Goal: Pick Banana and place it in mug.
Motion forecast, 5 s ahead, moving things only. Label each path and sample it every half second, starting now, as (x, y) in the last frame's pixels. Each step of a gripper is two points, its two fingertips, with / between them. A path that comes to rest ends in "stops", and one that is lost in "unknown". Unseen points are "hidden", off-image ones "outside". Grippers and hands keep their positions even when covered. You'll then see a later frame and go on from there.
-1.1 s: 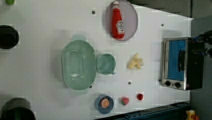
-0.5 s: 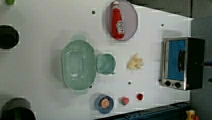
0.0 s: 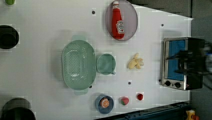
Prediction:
peeled toy banana: (136, 62) (136, 62) (135, 63) (135, 63) (141, 63) (159, 62) (171, 59) (149, 68) (123, 70) (115, 69) (111, 68)
robot gripper: (166, 59)/(174, 71) (138, 66)/(148, 73) (133, 61)/(142, 67) (131, 64)/(137, 68) (137, 64)/(140, 67) (155, 62)/(157, 64) (166, 60)/(169, 62) (144, 69)/(147, 70) (118, 72)/(121, 73) (110, 69)/(113, 71) (128, 64)/(132, 69)

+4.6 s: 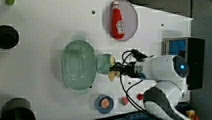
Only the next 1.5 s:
peeled toy banana: (114, 69) (110, 68) (106, 66) (103, 65)
robot gripper: (109, 69)/(112, 70) (136, 61)/(140, 68) (162, 54)/(167, 65) (185, 47)/(191, 63)

